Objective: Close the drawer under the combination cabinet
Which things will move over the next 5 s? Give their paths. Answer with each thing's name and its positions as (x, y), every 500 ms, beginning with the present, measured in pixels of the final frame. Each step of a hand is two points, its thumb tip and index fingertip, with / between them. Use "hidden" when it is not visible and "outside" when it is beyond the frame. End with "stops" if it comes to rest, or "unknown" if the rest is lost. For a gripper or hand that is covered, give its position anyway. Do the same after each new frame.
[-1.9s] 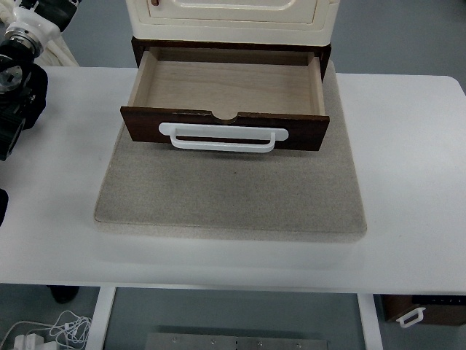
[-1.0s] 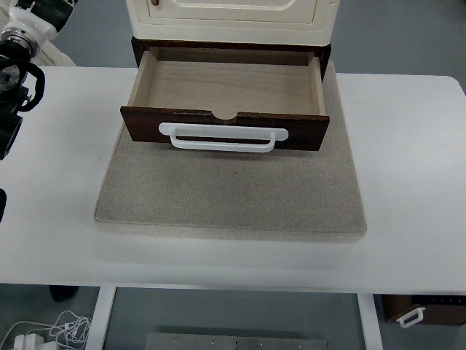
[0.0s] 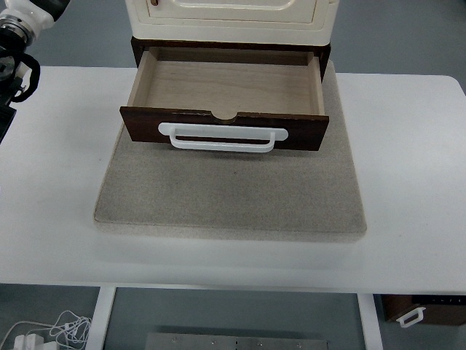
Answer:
black and white robot hand: outside outside outside outside outside (289, 168)/(359, 85) (274, 208)/(338, 145) (242, 232)/(299, 183) (229, 232)/(282, 187) (225, 220)/(274, 176) (221, 205)/(265, 162)

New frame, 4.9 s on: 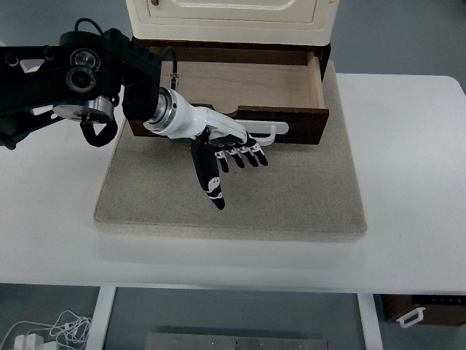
dark wooden drawer with white handle: (227, 98) (228, 93) (228, 89) (228, 85) (228, 81) (229, 76) (229, 71) (229, 67) (229, 63) stops
black and white robot hand: (221, 208)/(266, 164) (220, 196)/(263, 153) (218, 190)/(261, 147) (215, 185)/(256, 144) (213, 172)/(250, 132) (214, 161)/(248, 121) (216, 150)/(249, 110) (214, 141)/(244, 99) (210, 132)/(236, 88) (210, 127)/(237, 85) (213, 127)/(241, 85)

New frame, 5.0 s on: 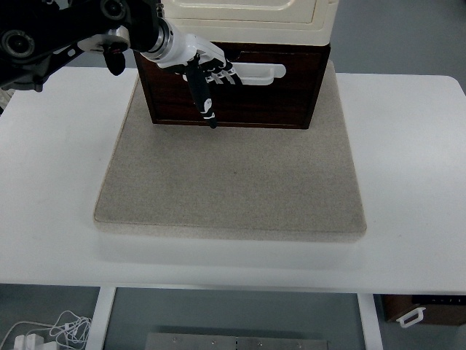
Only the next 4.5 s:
black and white robot hand: (213, 127)/(241, 85) outside outside outside outside outside outside outside outside (86, 1)/(95, 11)

